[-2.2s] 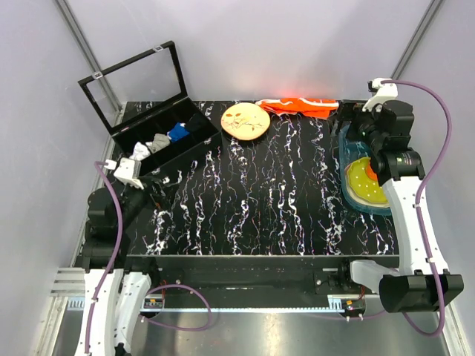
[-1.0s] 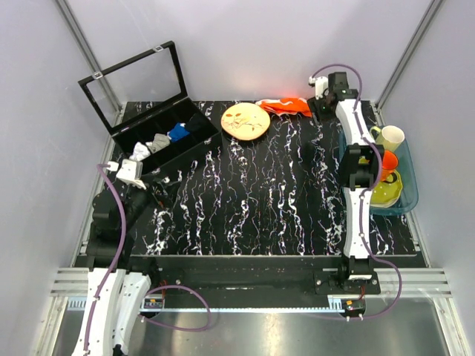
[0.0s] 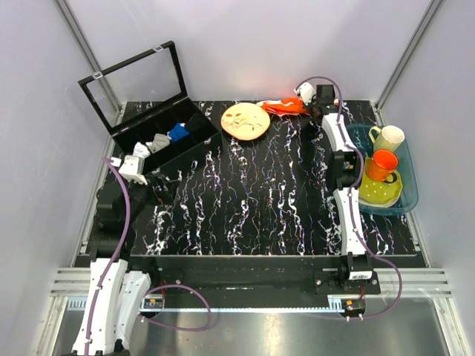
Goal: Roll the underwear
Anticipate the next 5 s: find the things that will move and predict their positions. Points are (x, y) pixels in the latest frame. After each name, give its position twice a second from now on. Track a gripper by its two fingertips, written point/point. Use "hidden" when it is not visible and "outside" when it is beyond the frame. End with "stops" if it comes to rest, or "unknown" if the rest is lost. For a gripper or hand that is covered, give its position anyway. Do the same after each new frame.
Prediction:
orange underwear with white trim: (298, 108) (298, 108) (298, 108) (299, 108) (303, 118) (292, 160) (260, 229) (260, 229) (261, 229) (261, 229) (258, 226)
robot's left gripper: (154, 177)/(178, 180) (154, 177)/(178, 180) (154, 177)/(178, 180) (152, 177)/(177, 179) (155, 176)/(179, 180) (169, 176)/(190, 184) (211, 201)/(225, 214) (253, 245)/(263, 263) (251, 247)/(260, 263) (252, 250)/(253, 251) (246, 236)/(246, 237)
robot's right gripper: (316, 113)/(319, 110) (313, 120)/(314, 119) (293, 118)/(305, 105) (298, 108)/(300, 105) (303, 115)/(304, 114) (286, 150)/(287, 149) (276, 213)/(280, 199) (281, 206)/(286, 195) (280, 208)/(285, 198) (281, 217)/(285, 206) (281, 236)/(282, 220)

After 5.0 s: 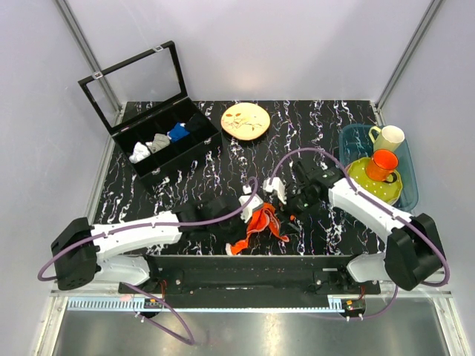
orange underwear with white trim: (258, 226) (255, 227) (256, 214) (259, 208) (261, 201) (263, 187) stops
robot's left gripper: (246, 236)/(246, 237) (245, 231)/(245, 231) (229, 205)/(229, 205) (216, 205)/(216, 205) (228, 157)/(236, 160) (195, 135)/(219, 145) (187, 178)/(209, 189) (187, 177)/(209, 188) (188, 177)/(209, 189) (193, 181)/(213, 192) (195, 182)/(214, 193)
robot's right gripper: (281, 235)/(282, 219) (282, 240)/(282, 236) (286, 202)/(286, 202) (300, 203)/(300, 203) (308, 178)/(313, 173) (299, 204)/(301, 186) (291, 218)/(289, 202) (292, 217)/(291, 204) (294, 212)/(294, 208) (292, 247)/(292, 246) (279, 216)/(279, 205)

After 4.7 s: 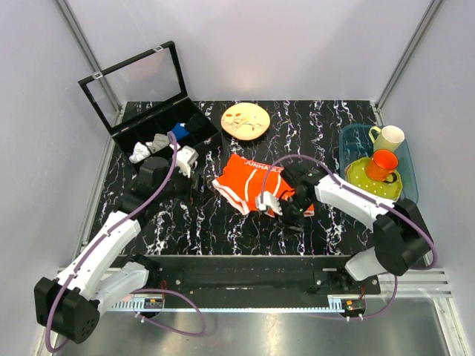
orange underwear with white trim: (263, 187) (263, 187) (264, 199) (267, 204) (268, 206) (268, 206) (268, 206) (268, 206) (267, 206) (267, 202) (277, 211)
robot's left gripper: (195, 182)/(214, 193) (194, 182)/(214, 192) (193, 181)/(213, 192) (204, 188)/(222, 194) (211, 189)/(223, 192) (214, 185)/(225, 187) (217, 188)/(224, 189) (219, 189)/(223, 190) (220, 188)/(220, 188) (224, 170)/(224, 170) (254, 194)/(254, 194)
robot's right gripper: (285, 238)/(283, 227) (281, 221)/(281, 211) (274, 238)/(274, 237) (273, 212)/(272, 199) (258, 170)/(257, 158) (255, 168)/(250, 155) (251, 173)/(245, 161) (248, 175)/(242, 164) (243, 172)/(243, 172) (258, 163)/(258, 163) (281, 184)/(281, 184)

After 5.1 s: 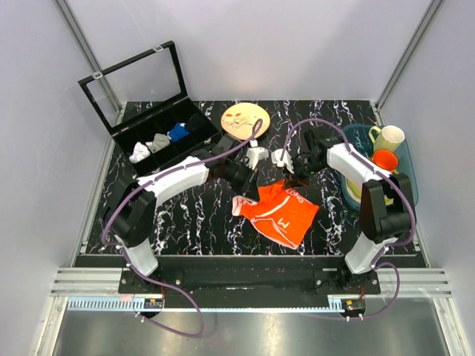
orange underwear with white trim: (278, 213) (284, 216) (286, 219) (286, 222) (286, 222) (285, 221) (285, 220) (281, 216) (274, 212) (266, 210) (266, 210)
robot's left gripper: (259, 200)/(259, 200) (279, 216)/(279, 216) (292, 232)/(292, 232) (295, 240)/(295, 240) (288, 234)/(296, 238) (276, 212)/(282, 215) (264, 221)/(269, 222) (262, 218)/(268, 219) (245, 200)/(256, 202) (216, 174)/(236, 183) (240, 217)/(252, 236)
robot's right gripper: (284, 187)/(284, 187) (299, 195)/(299, 195) (309, 204)/(309, 204) (313, 211)/(313, 210) (322, 215)/(321, 205) (310, 212)/(310, 209) (315, 220)/(315, 217) (315, 214)/(315, 211) (313, 221)/(308, 200) (298, 226)/(290, 212) (300, 225)/(292, 210)

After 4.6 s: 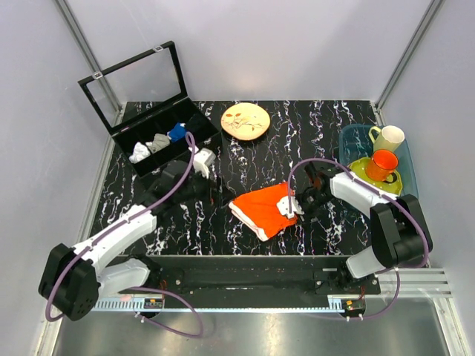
orange underwear with white trim: (266, 210) (266, 210) (266, 210) (274, 215) (277, 217) (278, 218) (280, 219) (283, 221) (285, 217) (283, 211) (282, 207)
robot's left gripper: (219, 186)/(236, 195) (242, 221)/(254, 242) (252, 228)/(260, 254) (258, 229)/(263, 254) (267, 233)/(271, 253) (269, 242)/(269, 245) (267, 241)/(267, 241) (269, 239)/(269, 239) (269, 225)/(269, 225) (267, 207)/(267, 208) (266, 202)/(266, 202)
robot's right gripper: (298, 225)/(291, 212) (300, 224)/(293, 211) (296, 217)/(294, 213) (302, 232)/(301, 229) (302, 236)/(302, 234) (303, 238)/(302, 236) (302, 239)/(302, 238) (305, 237)/(305, 236) (304, 222)/(304, 220) (303, 212)/(303, 210) (306, 211)/(307, 207)

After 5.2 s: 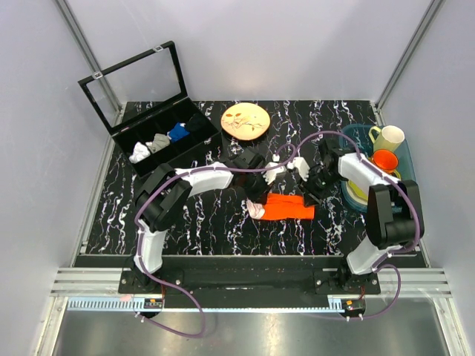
orange underwear with white trim: (281, 207) (280, 206) (279, 205) (281, 203) (282, 200) (279, 197) (275, 195) (273, 192) (274, 195) (274, 206) (273, 205)
robot's left gripper: (265, 201)/(265, 203) (260, 190)/(268, 200) (251, 174)/(261, 185) (260, 194)/(268, 200) (257, 195)/(266, 199) (250, 181)/(260, 184) (233, 151)/(252, 160) (208, 164)/(226, 172) (223, 201)/(237, 220) (237, 219)/(248, 244) (238, 218)/(250, 242)
robot's right gripper: (305, 206)/(308, 201) (306, 200)/(309, 193) (297, 205)/(297, 201) (293, 206)/(293, 204) (294, 205)/(295, 202) (291, 201)/(292, 197) (300, 219)/(291, 197) (304, 217)/(293, 201) (292, 220)/(288, 214) (278, 237)/(276, 226) (283, 226)/(281, 208)

